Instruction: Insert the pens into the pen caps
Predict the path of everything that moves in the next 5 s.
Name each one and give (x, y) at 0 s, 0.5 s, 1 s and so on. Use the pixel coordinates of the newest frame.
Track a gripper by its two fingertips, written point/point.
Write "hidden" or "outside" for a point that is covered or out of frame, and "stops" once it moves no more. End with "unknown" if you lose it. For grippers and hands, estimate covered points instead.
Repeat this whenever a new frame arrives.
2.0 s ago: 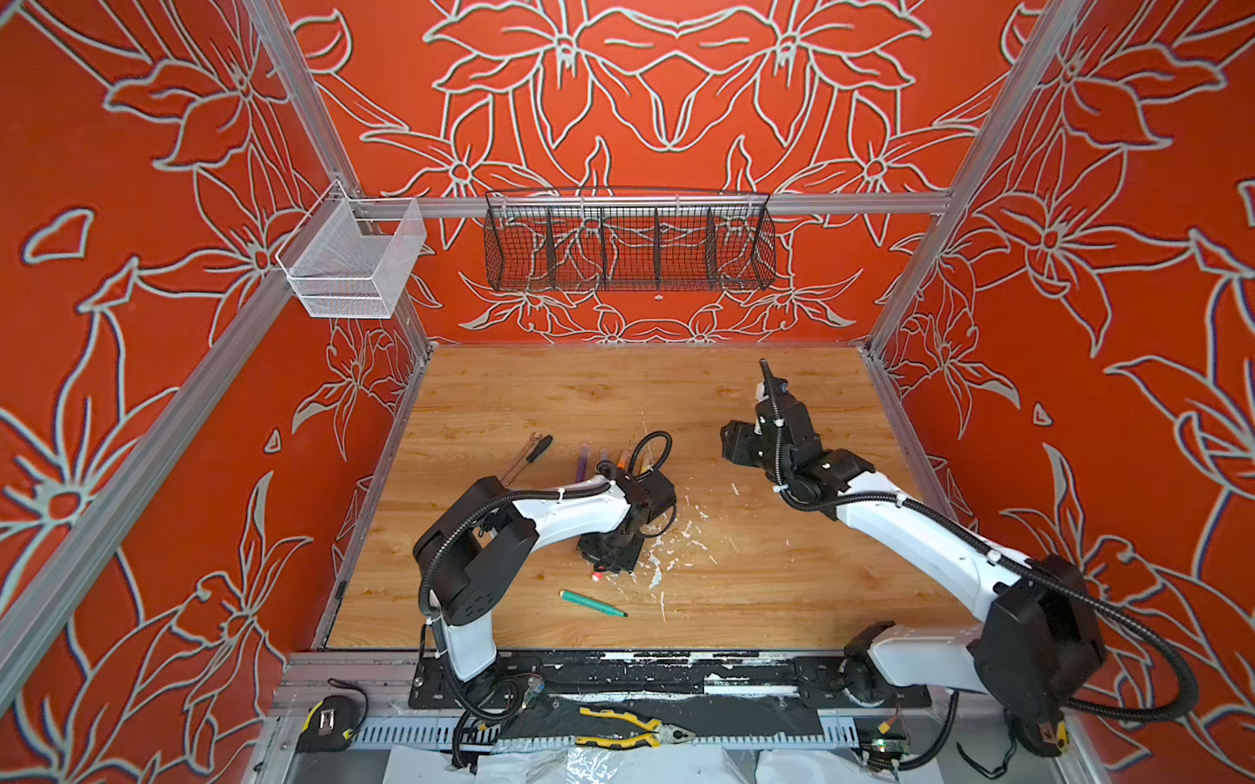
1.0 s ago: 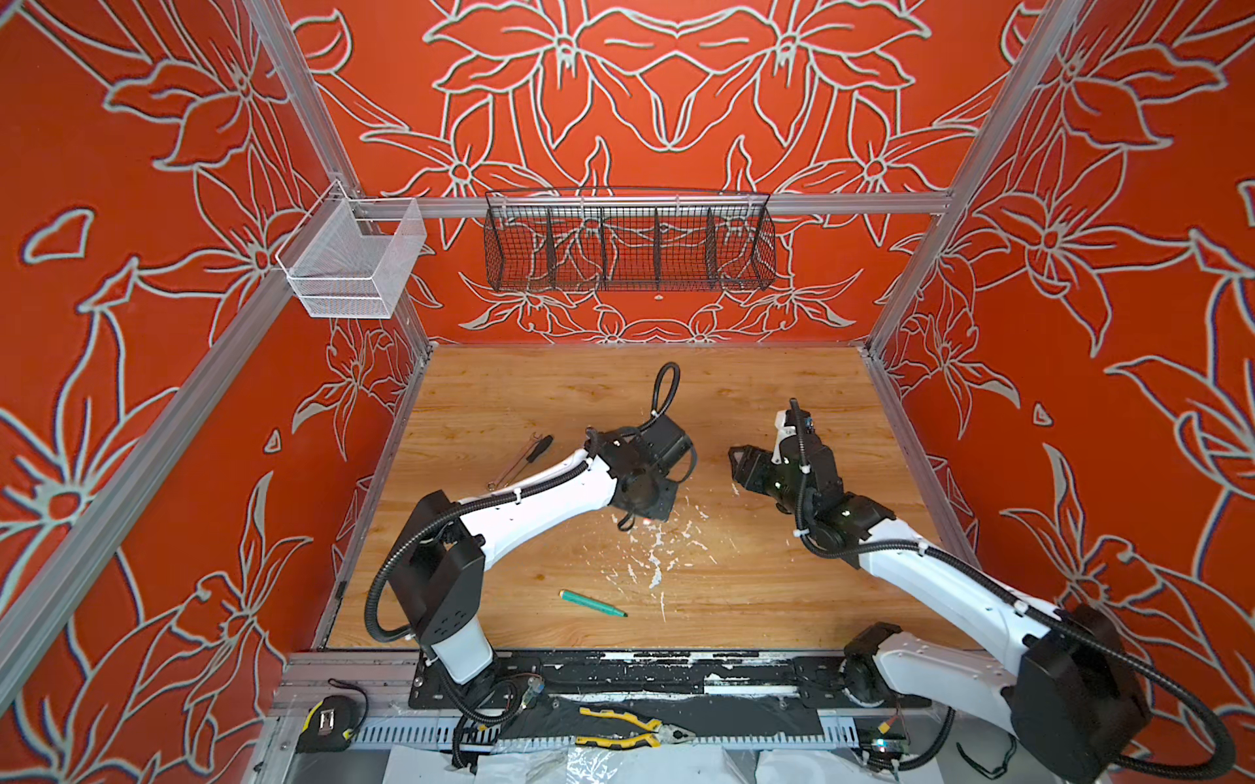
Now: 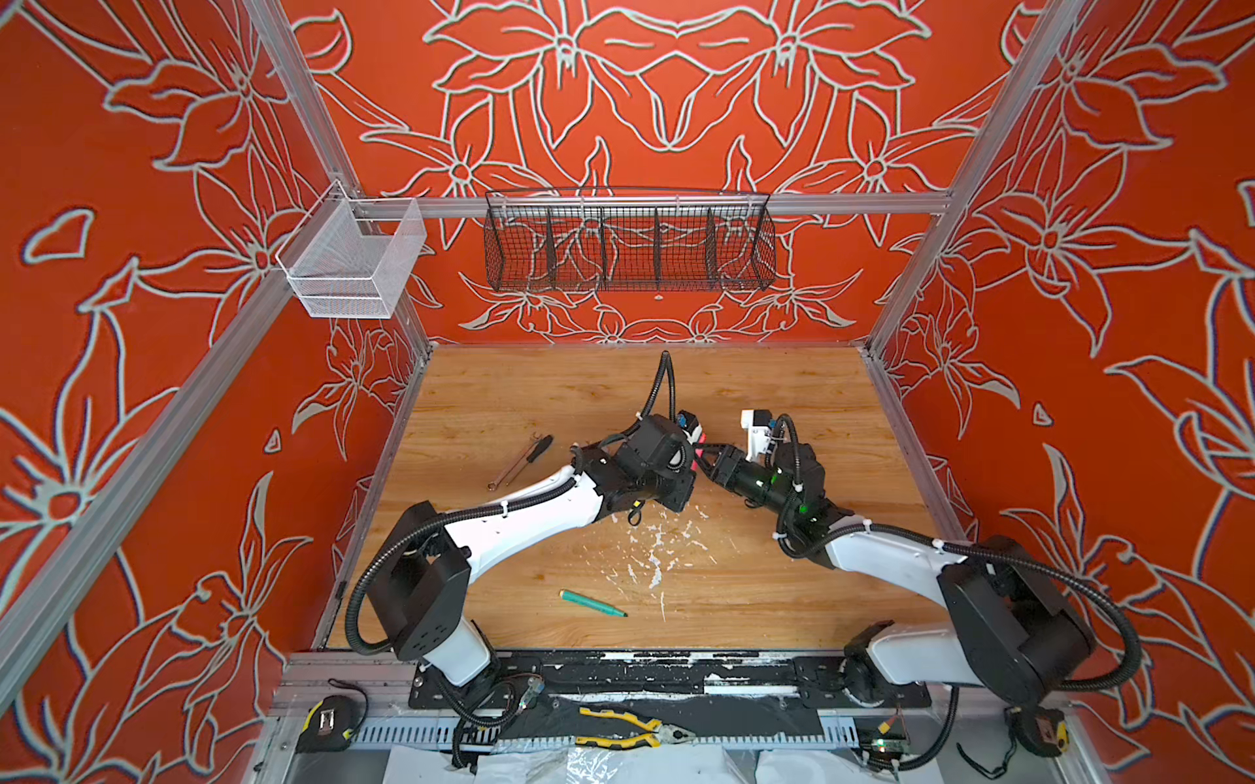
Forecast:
pink pen: (694, 463) (698, 459) (688, 455) (677, 451) (650, 441) (635, 438) (632, 437) (633, 437) (633, 437) (638, 441) (648, 444)
robot's left gripper: (686, 478)/(690, 481) (687, 479)/(694, 483) (688, 475)/(703, 484) (689, 475)/(694, 478) (634, 462)/(640, 464) (631, 457)/(636, 458) (632, 457)/(638, 458) (633, 459)/(638, 460) (634, 459)/(640, 461) (638, 462)/(644, 463) (652, 464)/(657, 466)
robot's right gripper: (689, 447)/(697, 453) (692, 452)/(695, 454) (688, 449)/(691, 452) (685, 450)/(691, 457) (741, 432)/(761, 443) (744, 454)/(757, 459) (738, 451)/(754, 456) (742, 454)/(756, 459) (744, 452)/(755, 455) (750, 459)/(756, 461) (759, 433)/(765, 436)

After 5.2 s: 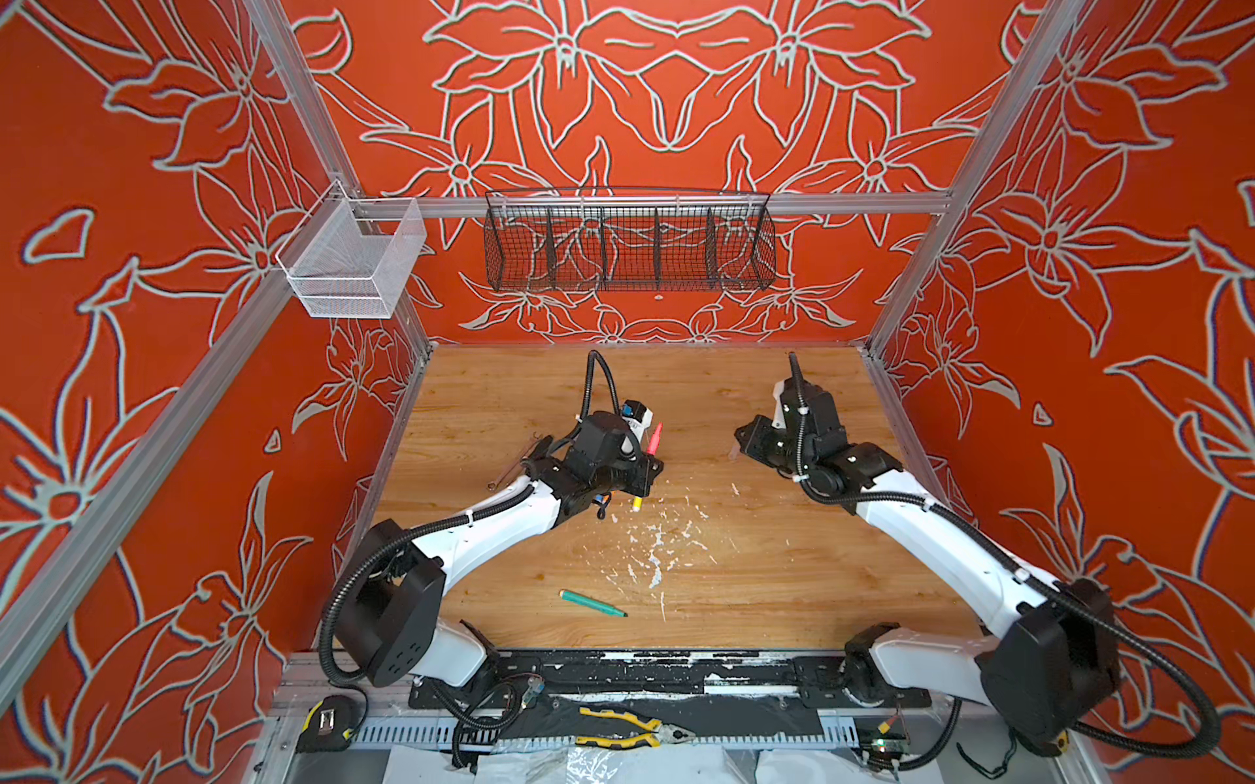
translucent pen cap: hidden (702, 412) (687, 406) (683, 409) (684, 408) (683, 410) (680, 416) (678, 425) stops
robot's right gripper: (739, 432)/(745, 435) (701, 414)/(705, 416) (683, 409)/(686, 411) (678, 415)/(681, 418) (679, 411)/(682, 414) (677, 414)/(680, 417) (673, 424)/(677, 426) (675, 435)/(678, 437) (680, 439)/(691, 446) (671, 414)/(684, 423) (665, 413)/(672, 417)

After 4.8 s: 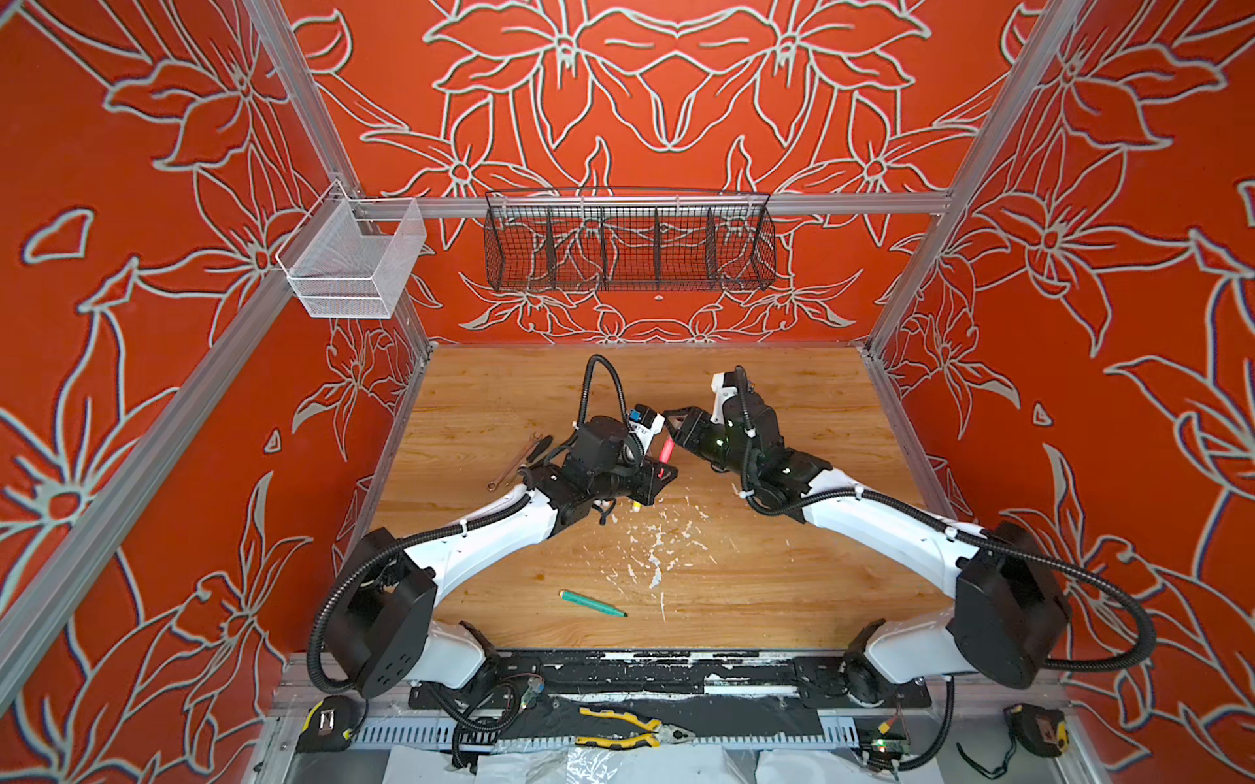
pink pen: (665, 453) (671, 451) (679, 449) (695, 454) (686, 458) (659, 468) hidden (665, 514) stops
translucent pen cap: (675, 429) (680, 428) (687, 428) (703, 433) (692, 439) (665, 449) hidden hidden hidden (671, 490) (671, 490)
robot's left gripper: (671, 471)/(675, 473) (671, 470)/(675, 472) (684, 460)/(689, 462) (702, 459)/(707, 461) (693, 468)/(698, 470) (660, 493)/(666, 494) (671, 505)/(676, 506) (662, 507)/(670, 508) (643, 494)/(666, 502) (598, 555)/(626, 579) (578, 589)/(612, 625)
robot's right gripper: (664, 414)/(675, 421) (665, 416)/(670, 419) (681, 409)/(686, 412) (700, 409)/(705, 412) (690, 419)/(695, 422) (733, 444)/(753, 453) (789, 468)/(827, 477) stops

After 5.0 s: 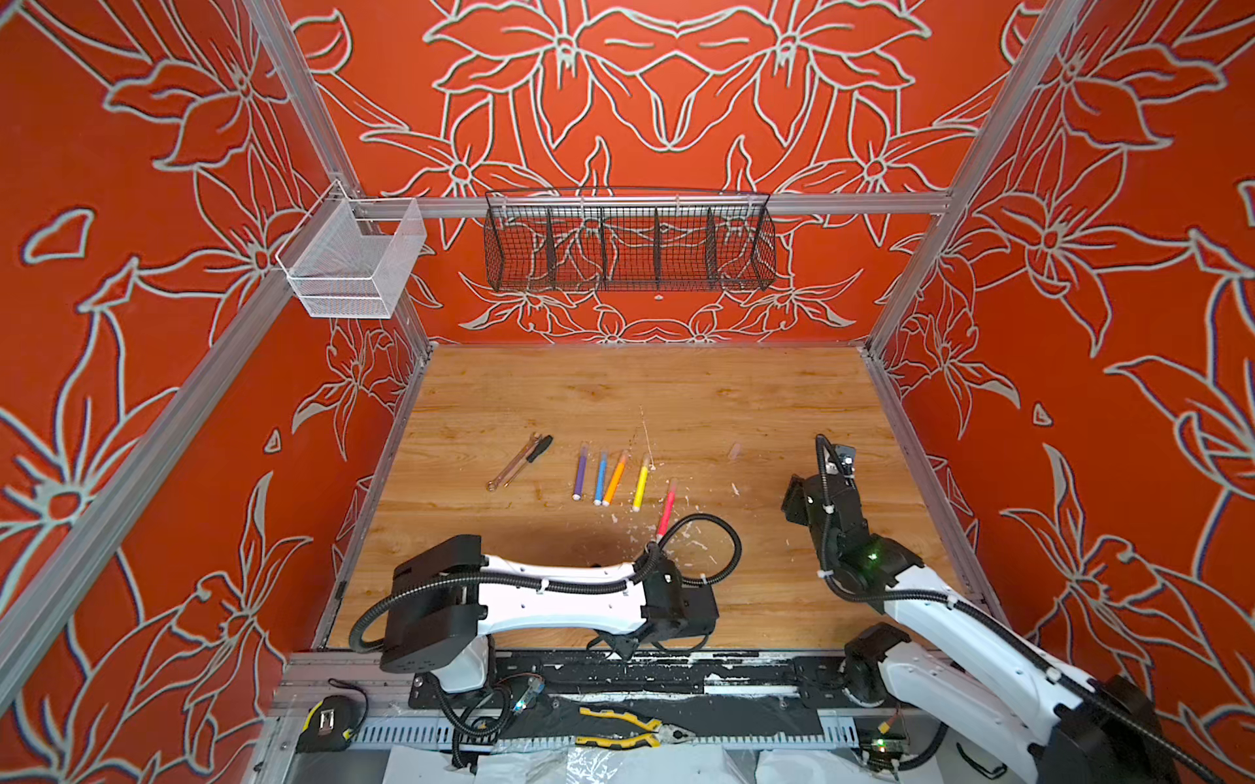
green pen: hidden hidden (586, 586) (582, 578) (580, 578) (583, 580) (586, 581) (590, 582) (620, 549) (665, 495) (678, 479)
robot's left gripper: (577, 591)/(611, 626) (578, 592)/(608, 621) (576, 578)/(597, 593) (565, 576)/(588, 583) (570, 583)/(586, 585) (573, 585)/(588, 586) (574, 589)/(588, 590) (582, 589)/(587, 589) (652, 492)/(657, 493) (661, 507)/(665, 509) (672, 491)/(677, 494)
robot's right gripper: (795, 477)/(830, 486) (794, 477)/(830, 485) (794, 477)/(830, 485) (793, 477)/(829, 486) (793, 477)/(829, 486) (793, 477)/(829, 486) (794, 477)/(830, 486) (794, 477)/(830, 485) (789, 473)/(821, 483) (753, 461)/(771, 471) (723, 468)/(737, 478)

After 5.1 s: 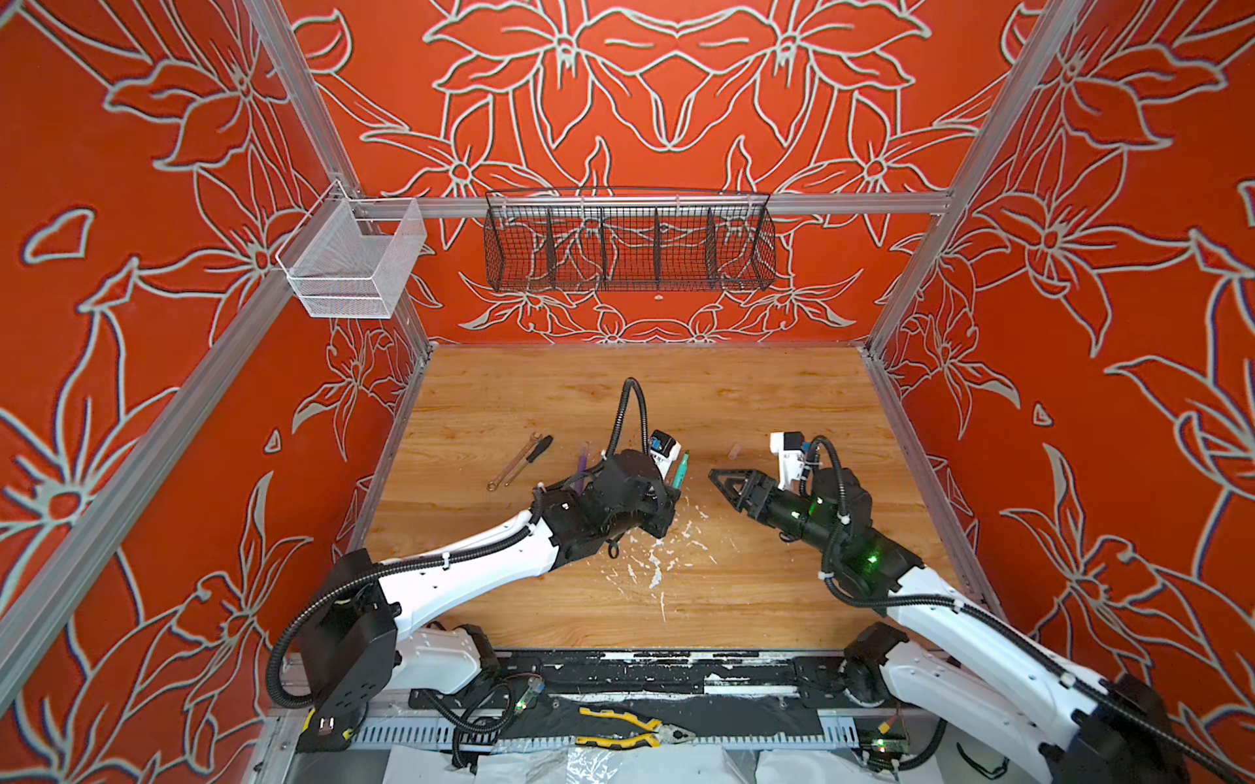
green pen: (678, 478) (684, 484) (688, 494) (690, 496) (690, 494) (675, 485) (626, 456) stops
robot's left gripper: (672, 491)/(676, 494) (679, 499)/(683, 501) (686, 506)/(690, 509) (684, 504)/(695, 512) (687, 505)/(696, 512) (681, 499)/(685, 502) (625, 474)/(631, 474) stops
robot's right gripper: (710, 474)/(725, 482) (679, 481)/(693, 484) (684, 479)/(690, 480) (690, 479)/(694, 481) (681, 479)/(685, 481) (685, 474)/(697, 479) (743, 463)/(768, 471) (739, 471)/(764, 477) (723, 454)/(742, 458) stops

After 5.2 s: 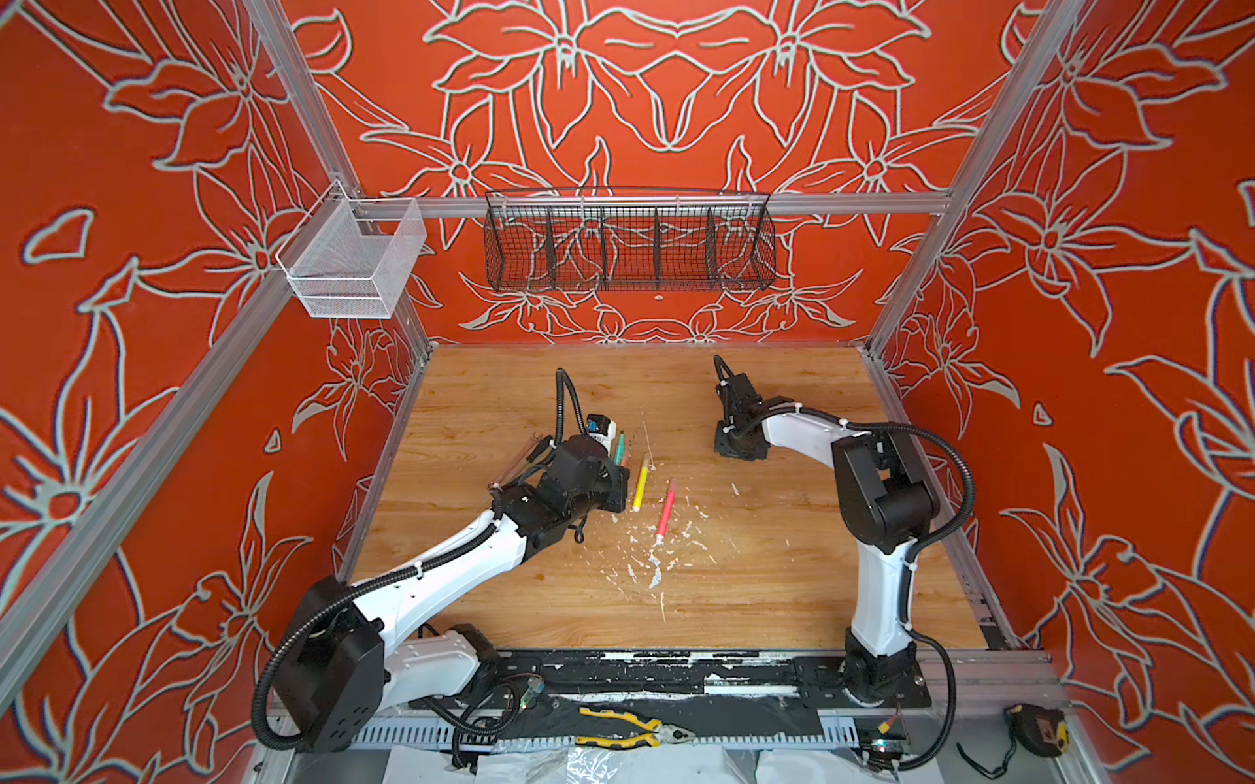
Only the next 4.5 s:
green pen: (620, 457) (622, 457) (654, 477) (665, 480) (667, 480) (667, 480) (667, 480) (664, 485) (660, 480) (659, 474)
translucent pen cap: hidden hidden hidden (724, 427) (700, 431) (684, 431) (680, 439) (676, 453) stops
robot's left gripper: (621, 472)/(626, 473) (623, 473)/(628, 474) (658, 493)/(662, 495) (670, 494)/(675, 498) (671, 495)/(676, 498) (671, 495)/(676, 498) (671, 494)/(675, 497) (668, 501)/(672, 504) (665, 500)/(669, 503) (661, 492)/(665, 495)
robot's right gripper: (728, 448)/(740, 450) (731, 448)/(738, 450) (742, 443)/(749, 446) (727, 431)/(732, 433) (689, 437)/(694, 438) (680, 436)/(684, 437) (676, 443)/(680, 444) (671, 460)/(675, 461) (663, 465)/(668, 465) (677, 469)/(693, 469)

